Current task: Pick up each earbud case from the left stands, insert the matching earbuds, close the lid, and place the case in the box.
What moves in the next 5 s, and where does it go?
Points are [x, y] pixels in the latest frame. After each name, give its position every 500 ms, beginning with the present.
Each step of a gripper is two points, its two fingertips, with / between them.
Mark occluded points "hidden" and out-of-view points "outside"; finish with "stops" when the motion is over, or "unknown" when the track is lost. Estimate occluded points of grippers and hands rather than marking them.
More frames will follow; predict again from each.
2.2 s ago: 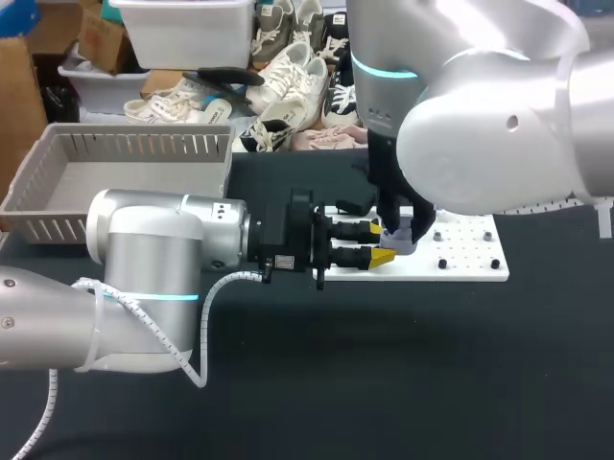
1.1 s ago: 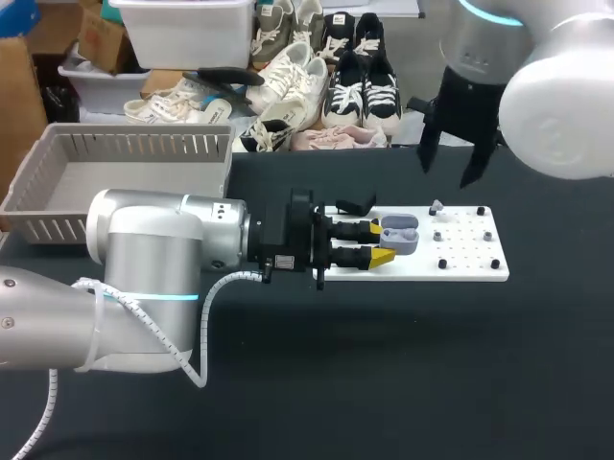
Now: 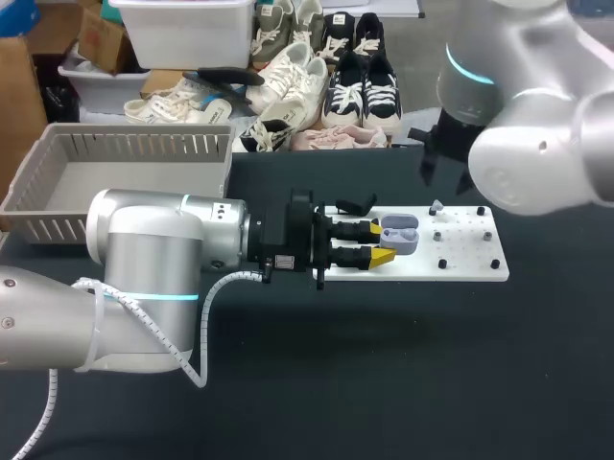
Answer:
lavender earbud: [436, 206] [436, 206] [436, 206] [436, 206] [436, 206] [436, 206] [437, 206] [438, 201] [449, 190] [464, 180] [464, 176]
robot's right gripper: [434, 182]/[459, 189] [431, 192]/[466, 200] [433, 202]/[457, 208] [431, 203]/[452, 209] [431, 204]/[449, 209] [434, 204]/[450, 209] [436, 208]/[444, 210] [436, 202]/[444, 205] [450, 188]/[458, 191] [471, 179]/[480, 181] [463, 177]/[473, 177]

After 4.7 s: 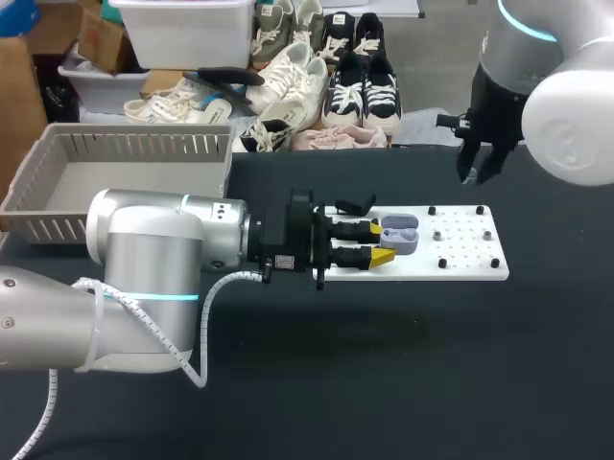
lavender earbud: [470, 176] [460, 176] [449, 176] [432, 191] [410, 217] [398, 224] [395, 223] [397, 223] [399, 226] stops
robot's right gripper: [469, 176]/[478, 178] [458, 179]/[468, 179] [457, 180]/[468, 180] [418, 195]/[429, 192] [405, 219]/[415, 215] [392, 223]/[402, 219] [391, 222]/[401, 218] [392, 222]/[402, 220] [396, 223]/[405, 220] stops

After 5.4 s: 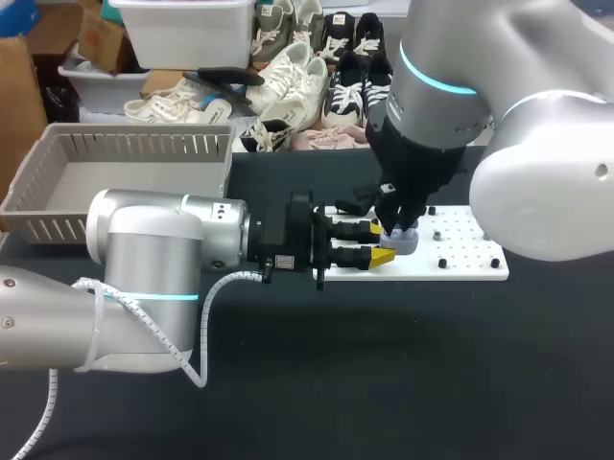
lavender earbud case: [399, 236] [399, 236] [399, 236] [399, 236] [399, 236] [399, 236] [399, 238] [384, 232] [327, 211] [258, 187] [197, 164]
robot's left gripper: [392, 238]/[393, 252] [392, 238]/[393, 252] [392, 238]/[393, 252] [392, 238]/[393, 252] [392, 238]/[393, 252] [392, 238]/[393, 252] [392, 238]/[393, 252] [388, 234]/[389, 248] [325, 212]/[327, 225] [230, 184]/[236, 195] [175, 165]/[184, 172]
robot's right gripper: [392, 228]/[401, 225] [391, 231]/[401, 228] [387, 233]/[401, 229] [379, 225]/[407, 218] [397, 196]/[461, 189] [404, 209]/[467, 202] [404, 215]/[468, 206] [418, 195]/[485, 190] [424, 198]/[491, 193] stops

